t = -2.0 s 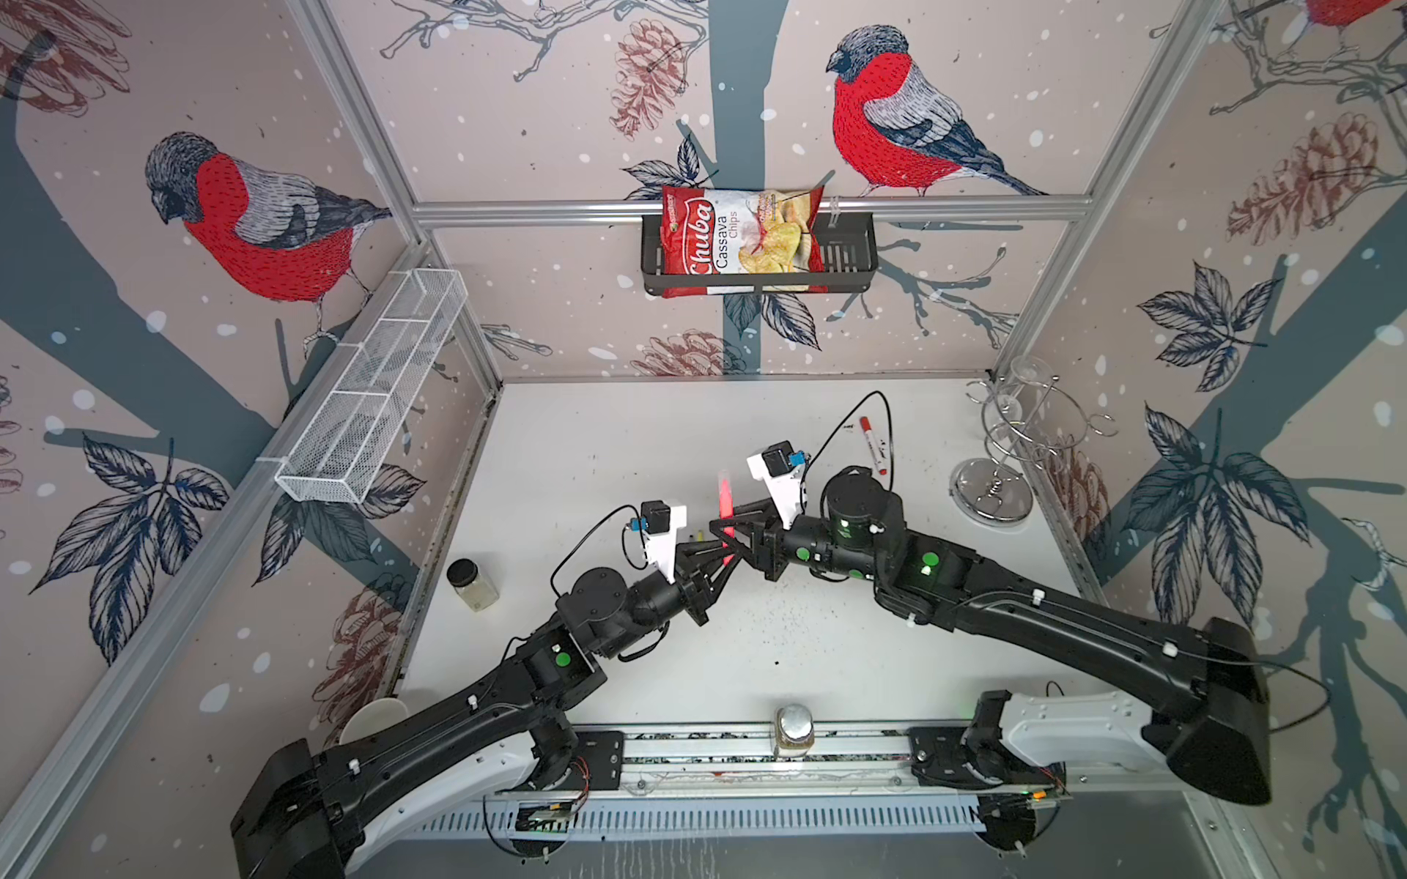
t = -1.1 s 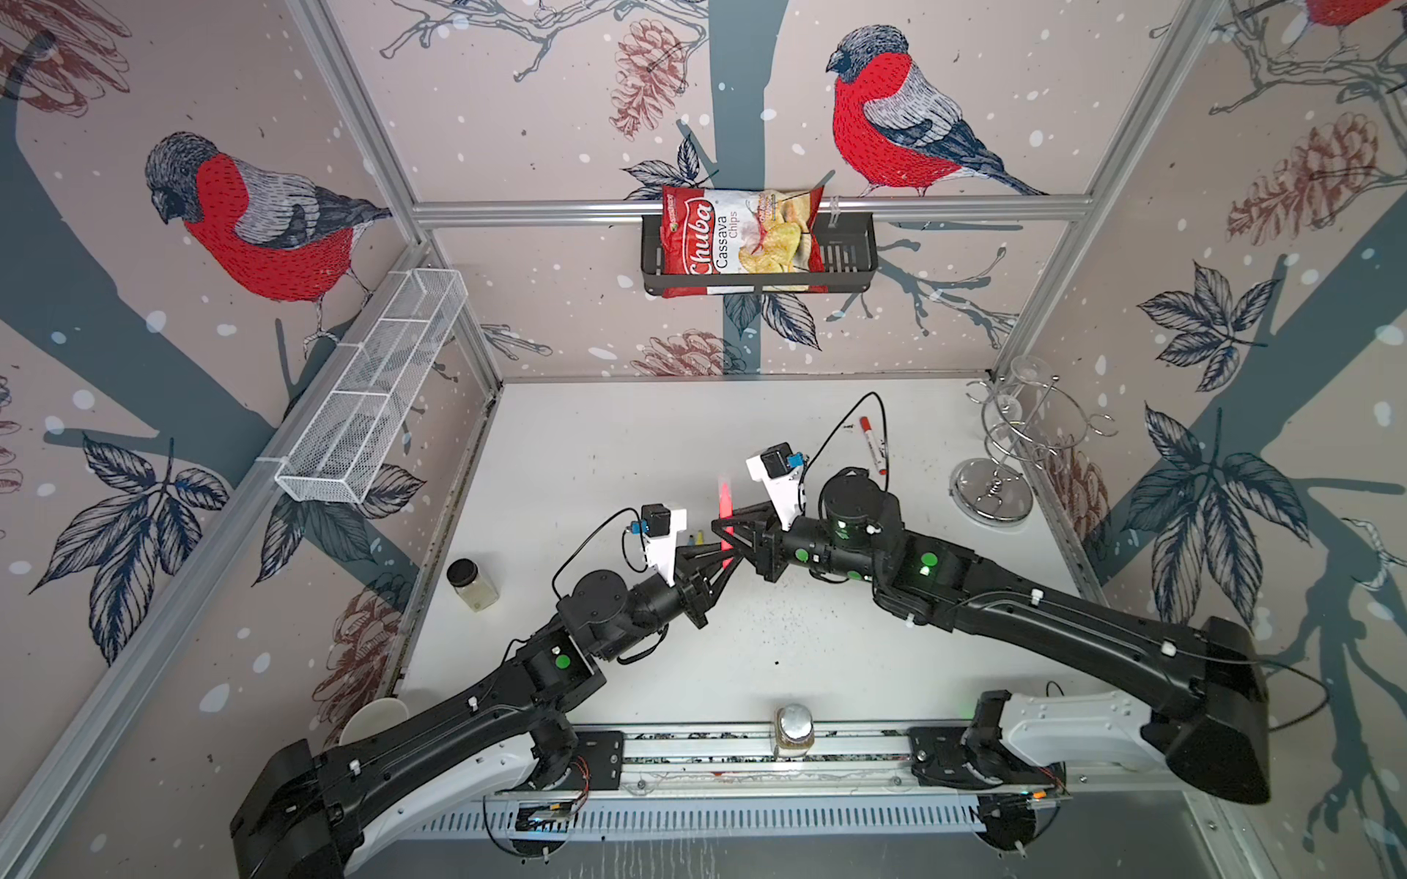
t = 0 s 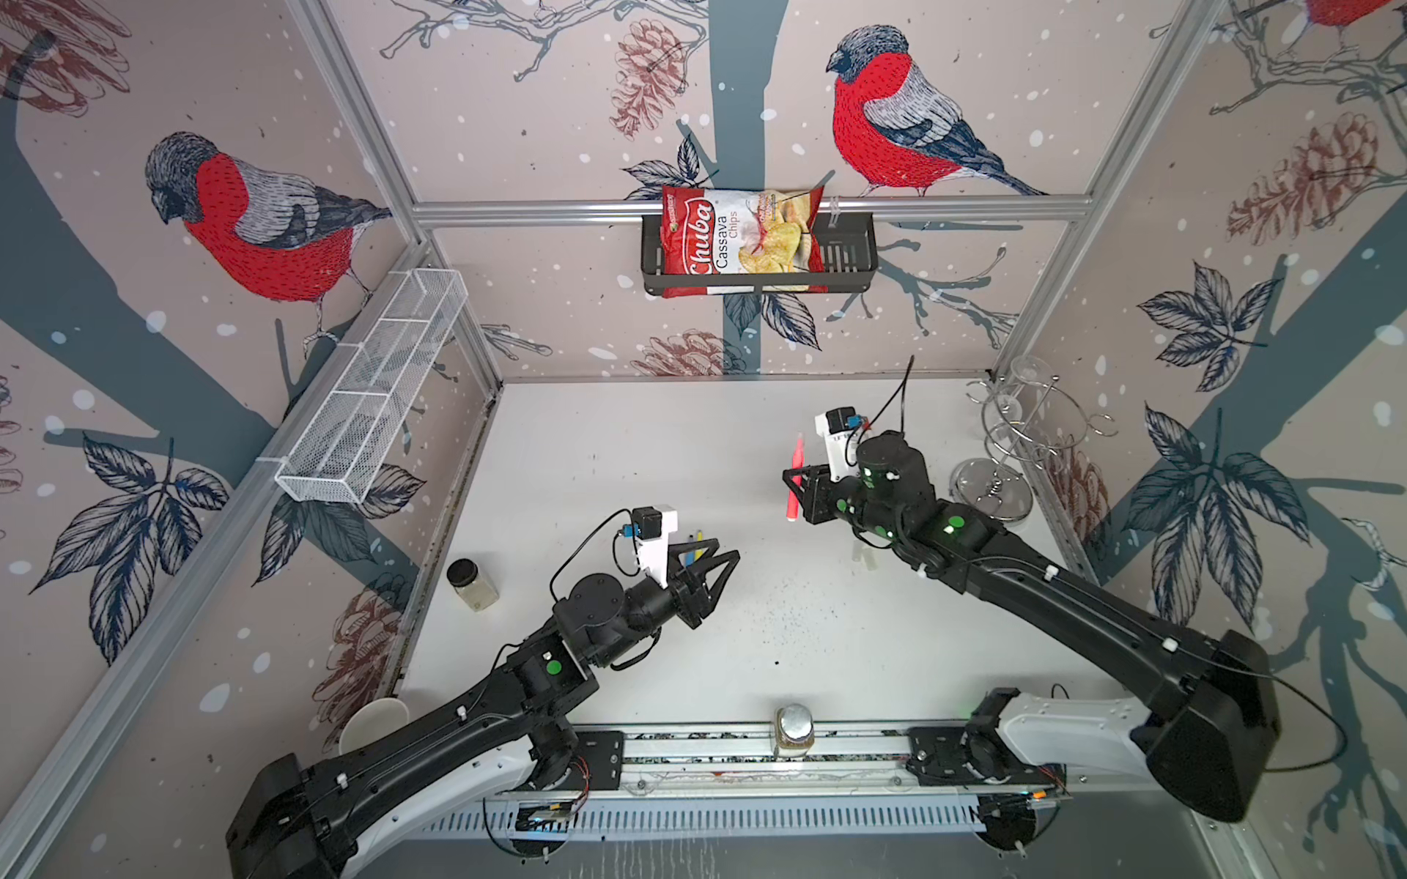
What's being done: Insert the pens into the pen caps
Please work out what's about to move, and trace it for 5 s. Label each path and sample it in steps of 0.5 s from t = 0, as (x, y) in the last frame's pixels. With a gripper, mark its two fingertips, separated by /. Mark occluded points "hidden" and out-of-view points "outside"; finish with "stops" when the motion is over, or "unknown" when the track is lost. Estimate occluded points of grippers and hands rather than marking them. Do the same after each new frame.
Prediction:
pink pen: (796, 477) (820, 472) (829, 470) (842, 463) (848, 458) (851, 455) (854, 452) stops
robot's right gripper: (785, 474)/(793, 472) (809, 471)/(818, 471) (818, 470)/(827, 470) (836, 462)/(844, 462) (842, 457)/(850, 456) (847, 455)/(855, 454) (852, 451)/(859, 450) (856, 448)/(864, 447) stops

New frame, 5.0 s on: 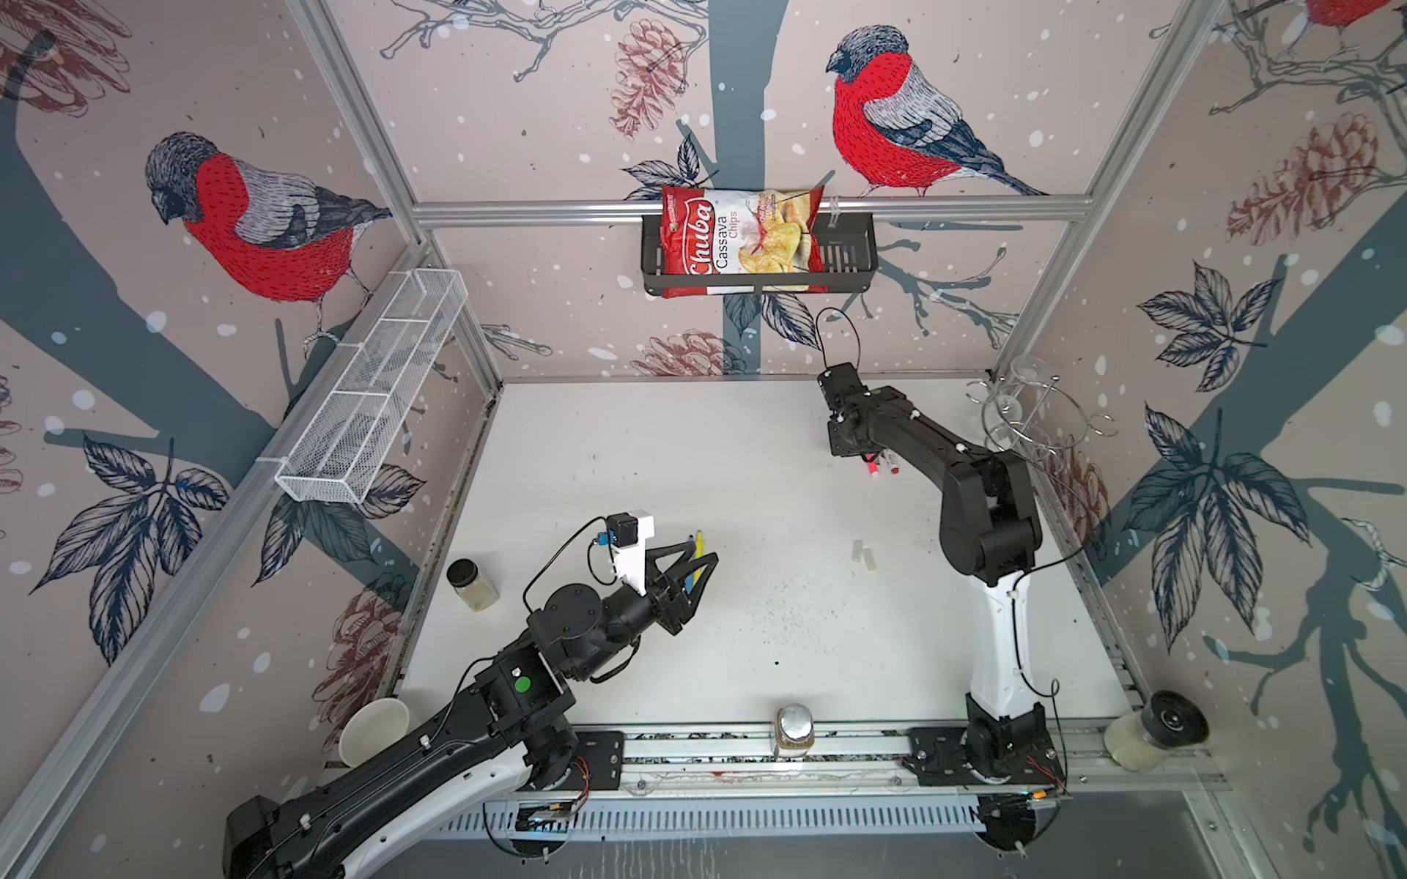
robot's left gripper: (695, 545)/(716, 556) (695, 547)/(718, 556) (678, 562)/(701, 564) (663, 579)/(681, 578) (671, 575)/(689, 574) (674, 575)/(692, 575) (675, 575)/(692, 575) (670, 577)/(687, 577) (675, 571)/(691, 572) stops
robot's right gripper: (851, 444)/(868, 442) (848, 443)/(867, 442) (826, 439)/(850, 438) (816, 441)/(841, 440) (817, 457)/(843, 455) (818, 464)/(845, 463) (821, 461)/(847, 460) (823, 461)/(849, 461) (827, 458)/(854, 458) (830, 454)/(857, 454) (817, 464)/(841, 463)

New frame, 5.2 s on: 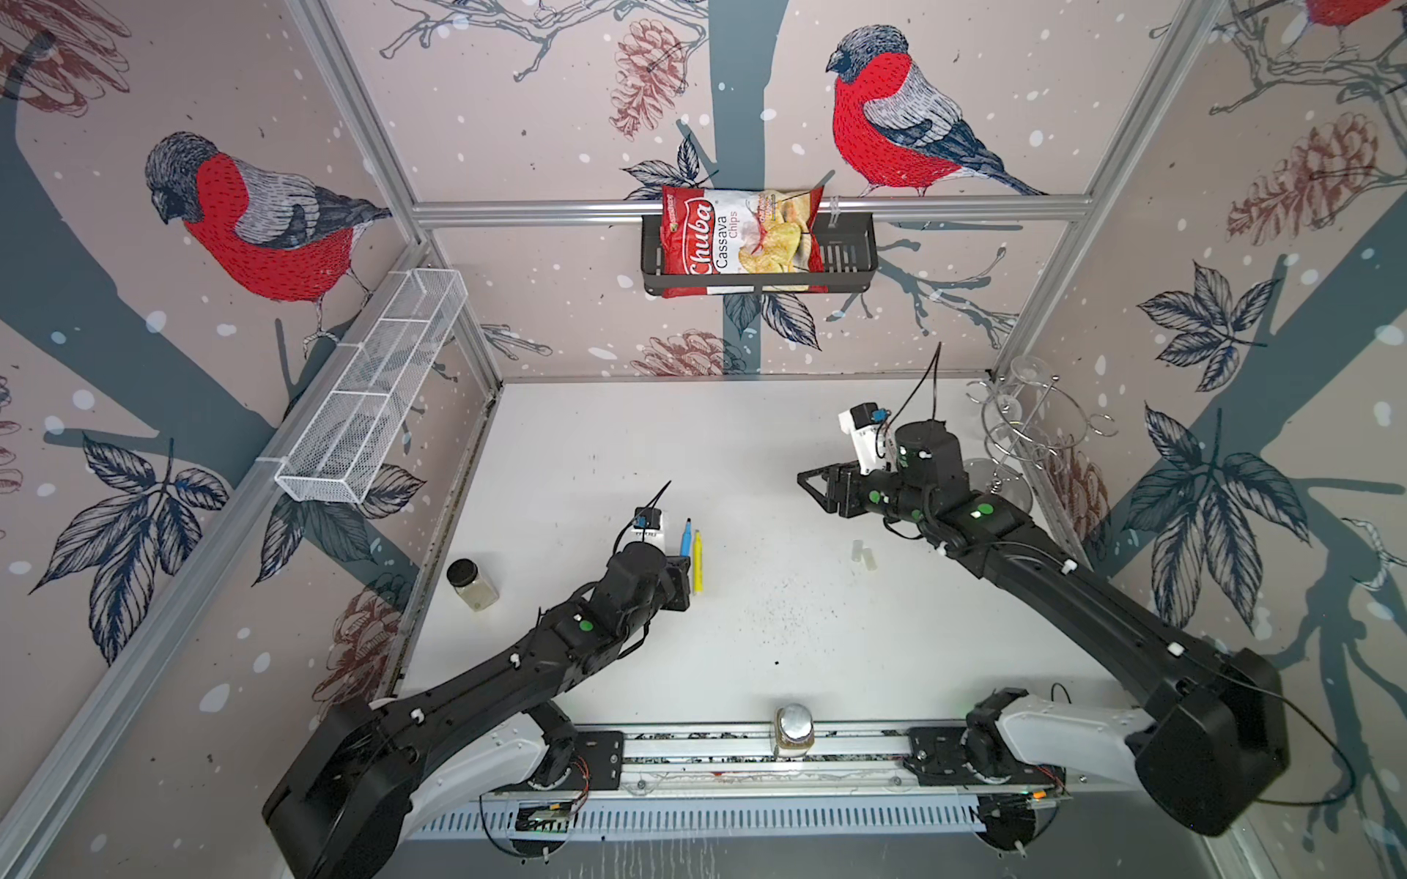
blue pen: (684, 554) (701, 540) (711, 538) stops
robot's left gripper: (680, 560)/(688, 561) (700, 547)/(707, 548) (708, 542)/(714, 544) (712, 543)/(718, 545) (714, 545)/(720, 548) (715, 544)/(721, 546) (712, 543)/(726, 550) (715, 548)/(727, 555) stops
robot's right gripper: (798, 478)/(820, 474) (749, 520)/(765, 509) (724, 536)/(740, 525) (712, 537)/(727, 526) (709, 533)/(721, 525) stops

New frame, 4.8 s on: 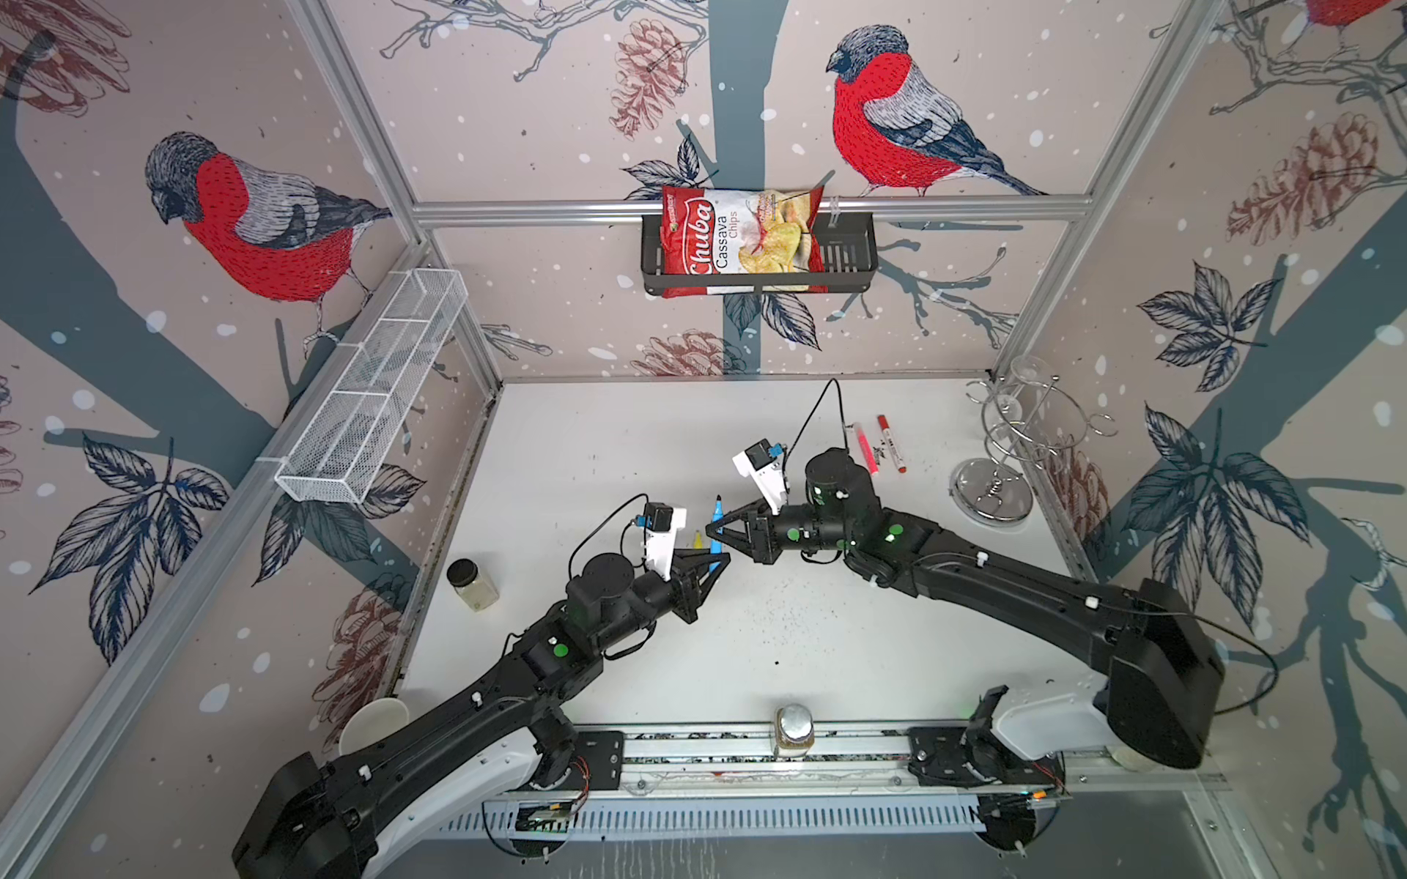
clear pen cap: hidden hidden hidden (857, 549) hidden hidden hidden hidden hidden hidden (827, 497)
robot's right gripper: (708, 529)/(712, 526) (712, 523)/(728, 510) (784, 507)/(811, 506) (836, 522)/(865, 531) (836, 540)/(866, 549) (833, 549)/(865, 558) (834, 547)/(862, 555) (843, 547)/(861, 551) (845, 549)/(852, 551) (824, 532)/(832, 533) (825, 494)/(831, 495)

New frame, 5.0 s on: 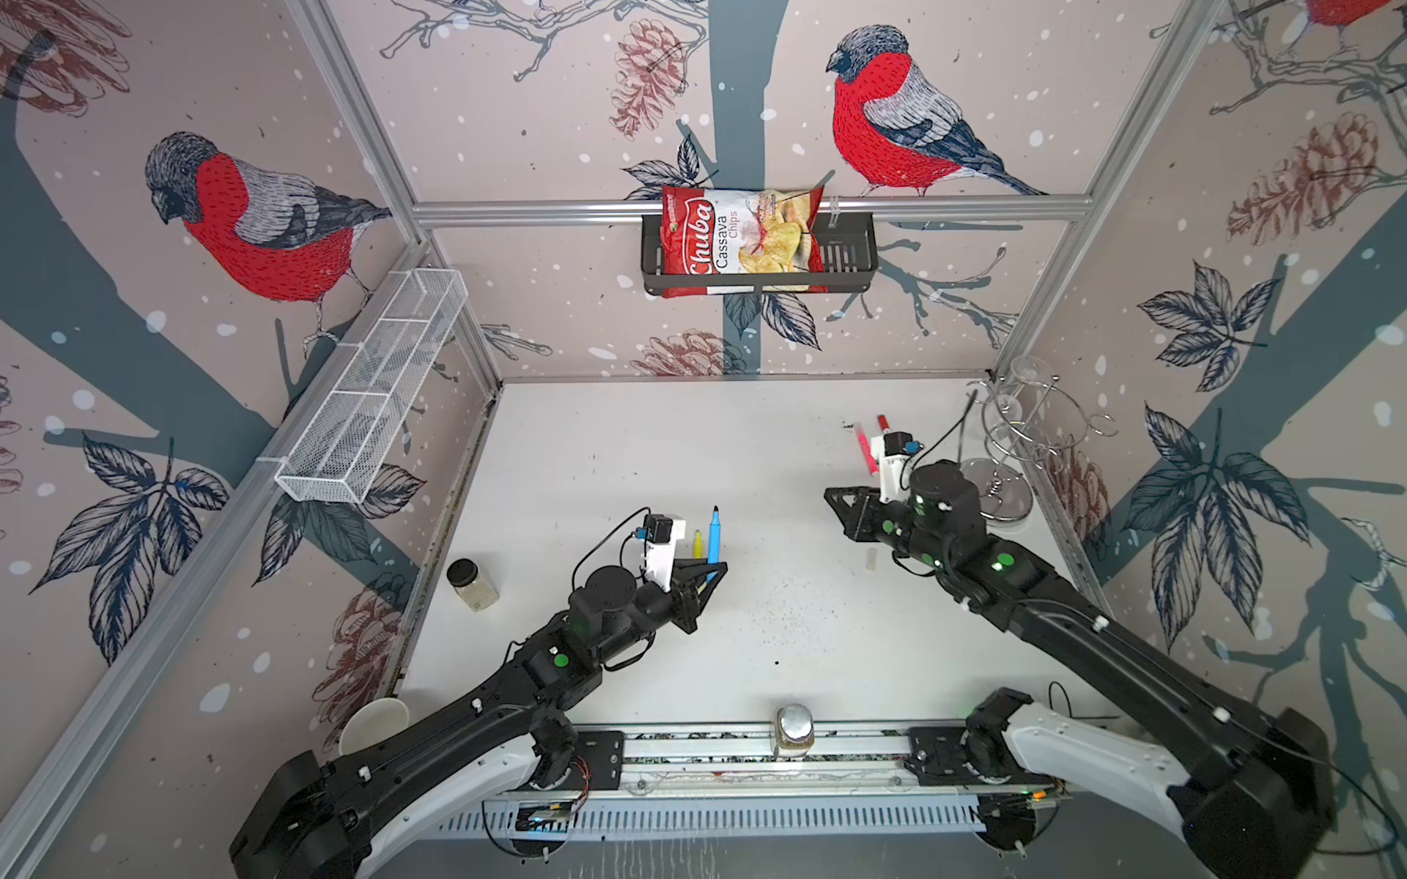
blue pen: (714, 545) (740, 554) (766, 563) stops
clear pen cap: (827, 497) (820, 493) (814, 489) (806, 491) (798, 494) (791, 498) (787, 504) (784, 510) stops
robot's left gripper: (720, 563)/(726, 567) (750, 579)/(755, 584) (778, 586)/(783, 592) (783, 583)/(788, 589) (787, 584)/(792, 590) (789, 581)/(794, 587) (787, 579)/(792, 585) stops
robot's right gripper: (827, 493)/(833, 493) (840, 472)/(845, 471) (818, 479)/(821, 477) (808, 486)/(811, 483) (800, 490)/(802, 487) (791, 494)/(793, 490) (786, 503)/(788, 500) (785, 507)/(786, 503) stops

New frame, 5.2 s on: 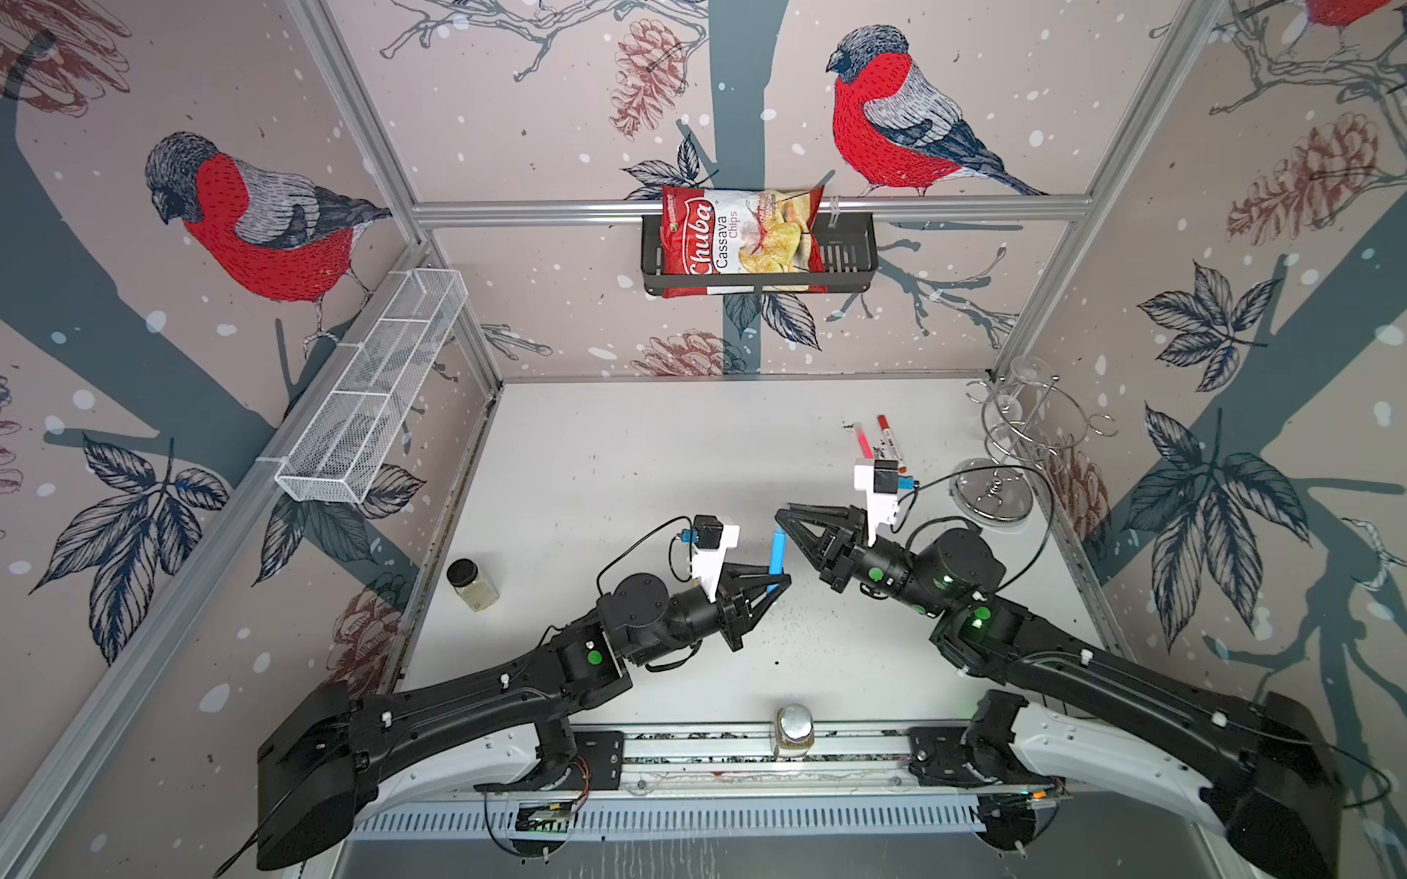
blue pen: (776, 560) (772, 558) (766, 560) (759, 561) (752, 563) (746, 553) (724, 520) (718, 517) (722, 521) (725, 526) (728, 532)
clear pen cap: (778, 519) (774, 516) (770, 519) (763, 522) (756, 523) (749, 516) (718, 483) (712, 480) (718, 484) (721, 489) (725, 494)
robot's left gripper: (783, 570)/(788, 576) (778, 566)/(783, 571) (770, 566)/(775, 571) (766, 567)/(770, 573) (757, 570)/(762, 575) (755, 564)/(760, 570) (735, 530)/(740, 535) (732, 529)/(738, 533) (736, 530)/(742, 535) (733, 534)/(739, 539) (745, 548)/(751, 553)
robot's right gripper: (777, 515)/(780, 511) (771, 515)/(773, 510) (767, 518)/(770, 514) (761, 521)/(764, 516) (753, 524)/(756, 518) (752, 517)/(755, 512) (744, 552)/(754, 534) (740, 557)/(754, 533) (727, 557)/(743, 534) (731, 552)/(746, 532) (733, 535)/(746, 519)

